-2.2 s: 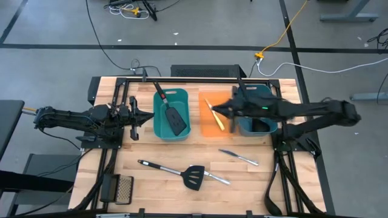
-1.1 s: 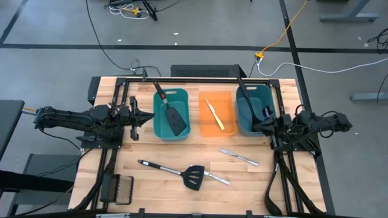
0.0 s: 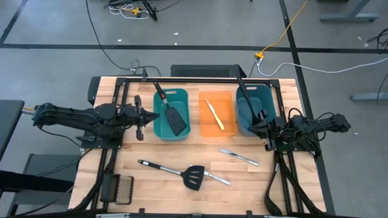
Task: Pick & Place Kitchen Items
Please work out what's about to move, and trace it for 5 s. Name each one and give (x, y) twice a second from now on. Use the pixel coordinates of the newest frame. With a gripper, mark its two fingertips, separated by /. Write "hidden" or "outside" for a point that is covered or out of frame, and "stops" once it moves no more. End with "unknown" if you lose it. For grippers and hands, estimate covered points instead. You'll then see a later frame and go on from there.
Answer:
black slotted spatula with steel shaft: (178, 173) (178, 173) (178, 173) (178, 173) (178, 173) (178, 173) (178, 173) (178, 173) (178, 174) (178, 173) (176, 162)
robot's left gripper: (160, 115)/(160, 115) (169, 115)/(169, 115) (172, 136)/(171, 137) (170, 156)/(168, 162) (171, 157)/(168, 169) (169, 160)/(165, 172) (163, 162)/(160, 172) (161, 161)/(157, 171) (159, 163)/(157, 170) (159, 164)/(157, 167) (159, 152)/(158, 156)

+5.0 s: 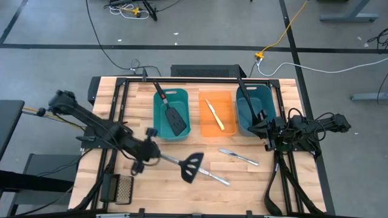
black slotted spatula with steel shaft: (176, 162) (141, 123) (139, 118) (137, 113) (133, 106) (135, 83) (152, 65) (158, 72) (159, 88) (162, 102) (167, 109)
robot's left gripper: (159, 152)/(158, 156) (146, 130)/(145, 134) (139, 124)/(138, 127) (145, 121)/(145, 125) (150, 123)/(150, 127) (135, 84)/(138, 87) (134, 63)/(136, 66) (135, 67)/(135, 70) (140, 77)/(139, 80) (146, 87)/(145, 89) (153, 92)/(151, 93)

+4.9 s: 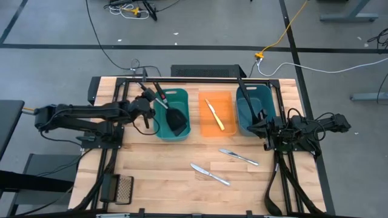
robot's left gripper: (152, 91)/(150, 93) (158, 94)/(156, 96) (160, 94)/(156, 96) (153, 81)/(150, 86) (141, 94)/(141, 94) (141, 105)/(141, 105) (147, 110)/(147, 110) (147, 113)/(147, 113) (147, 111)/(147, 111) stops
robot's right gripper: (247, 128)/(247, 128) (247, 128)/(247, 127) (247, 128)/(247, 127) (247, 128)/(247, 127) (247, 128)/(247, 127) (247, 128)/(247, 127) (247, 127)/(247, 126) (247, 126)/(247, 126) (248, 125)/(248, 125) (246, 121)/(246, 121) (239, 122)/(239, 121)

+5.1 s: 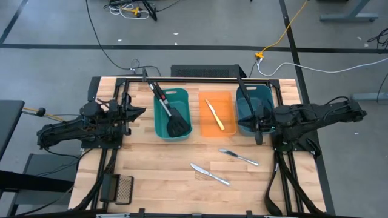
black plastic ladle: (272, 190) (272, 190) (272, 190) (272, 190) (271, 190) (270, 190) (262, 188) (243, 185) (243, 139) (251, 119) (261, 110)
robot's right gripper: (238, 123)/(239, 122) (250, 149)/(250, 147) (271, 166)/(270, 164) (274, 176)/(268, 168) (276, 181)/(268, 175) (278, 179)/(272, 174) (269, 175)/(268, 174) (240, 176)/(238, 174) (238, 130)/(238, 128) (262, 96)/(263, 94) (286, 86)/(286, 84)

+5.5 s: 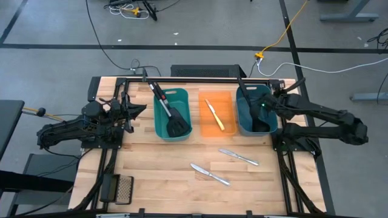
black plastic ladle: (271, 100) (263, 106) (259, 108) stops
robot's left gripper: (147, 106)/(147, 107) (147, 107)/(147, 107) (147, 107)/(148, 107) (147, 107)/(148, 107) (147, 107)/(147, 107) (147, 107)/(147, 107) (147, 107)/(147, 107) (152, 110)/(152, 111) (188, 145)/(187, 146) (216, 173)/(212, 181) (223, 181)/(218, 190)
robot's right gripper: (280, 93)/(279, 91) (270, 99)/(269, 97) (269, 98)/(267, 94) (270, 91)/(268, 86) (243, 88)/(244, 83) (243, 114)/(243, 114) (250, 126)/(250, 126) (249, 130)/(249, 130) stops

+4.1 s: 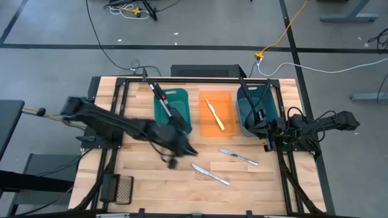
robot's left gripper: (197, 152)/(196, 154) (218, 177)/(214, 185) (221, 180)/(216, 189) (219, 173)/(214, 182) (216, 173)/(213, 180) (215, 177)/(214, 179) (217, 175)/(214, 182) (208, 171)/(205, 177) (193, 165)/(193, 165) (188, 157)/(188, 157) (195, 161)/(195, 162)
robot's right gripper: (248, 130)/(248, 129) (248, 131)/(248, 130) (248, 130)/(248, 129) (248, 130)/(248, 129) (248, 131)/(247, 130) (247, 131)/(246, 130) (242, 130)/(241, 127) (227, 142)/(227, 139) (226, 153)/(226, 150) (225, 176)/(225, 170) (220, 183)/(222, 172)

